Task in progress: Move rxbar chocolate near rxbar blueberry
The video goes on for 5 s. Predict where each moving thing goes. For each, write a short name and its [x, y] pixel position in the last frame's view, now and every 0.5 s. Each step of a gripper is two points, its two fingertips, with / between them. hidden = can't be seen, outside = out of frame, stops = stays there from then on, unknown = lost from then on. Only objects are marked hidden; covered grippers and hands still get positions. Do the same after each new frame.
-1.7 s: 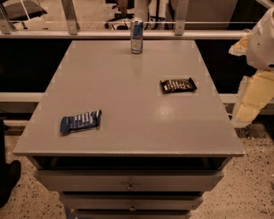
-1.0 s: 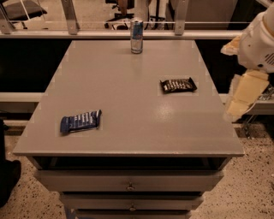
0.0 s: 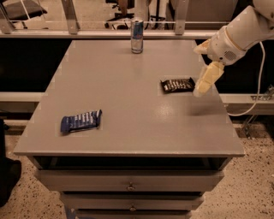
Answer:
black chocolate rxbar: [179, 86] [179, 86] [179, 86] [179, 85] [175, 91] stops
robot gripper: [197, 95]/[195, 50] [188, 95]/[188, 57] [183, 93]/[183, 67] [181, 87]/[181, 74] [185, 79]/[183, 76] [189, 87]/[187, 83] [188, 90]/[186, 83] [185, 94]/[184, 78] [184, 105]/[184, 70] [181, 104]/[182, 76] [179, 101]/[181, 78]

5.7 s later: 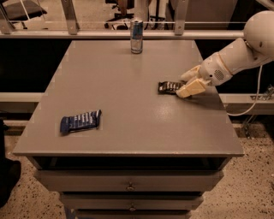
black chocolate rxbar: [175, 89] [176, 87] [176, 86] [176, 86] [176, 86] [184, 67] [191, 42] [200, 83] [203, 100] [203, 103] [203, 103]
robot gripper: [179, 94]/[181, 78] [179, 91]/[181, 78] [180, 90]/[182, 78] [180, 90]/[182, 78] [180, 90]/[182, 78] [189, 73]/[191, 59] [199, 50]/[201, 32] [197, 41]/[199, 29] [196, 38]/[197, 30] [193, 46]/[193, 37] [186, 71]/[188, 51]

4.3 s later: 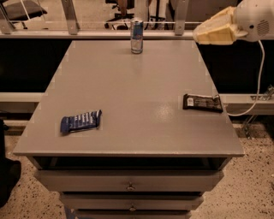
black chocolate rxbar: [203, 103] [203, 103] [203, 103] [203, 103] [203, 103] [203, 103] [202, 103] [202, 101] [202, 99] [182, 82] [173, 76]
robot gripper: [195, 38]/[194, 33] [189, 63]/[189, 47] [182, 88]/[185, 60] [189, 105]/[190, 62] [195, 114]/[195, 69] [198, 114]/[198, 71] [197, 110]/[196, 81] [195, 106]/[194, 89] [194, 103]/[194, 88] [175, 86]/[174, 71] [166, 79]/[164, 64]

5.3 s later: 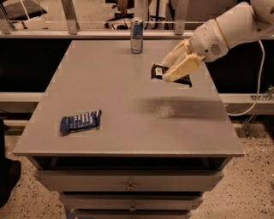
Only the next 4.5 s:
black chocolate rxbar: [171, 75] [149, 75] [130, 77] [118, 87] [111, 93] [110, 94] [113, 97] stops
robot gripper: [165, 78]/[163, 63] [143, 77]/[143, 63] [123, 79]/[125, 65] [110, 88]/[113, 75] [104, 93]/[107, 81] [101, 94]/[106, 80] [98, 93]/[108, 77] [104, 100]/[123, 67] [120, 102]/[137, 65] [149, 103]/[163, 65]

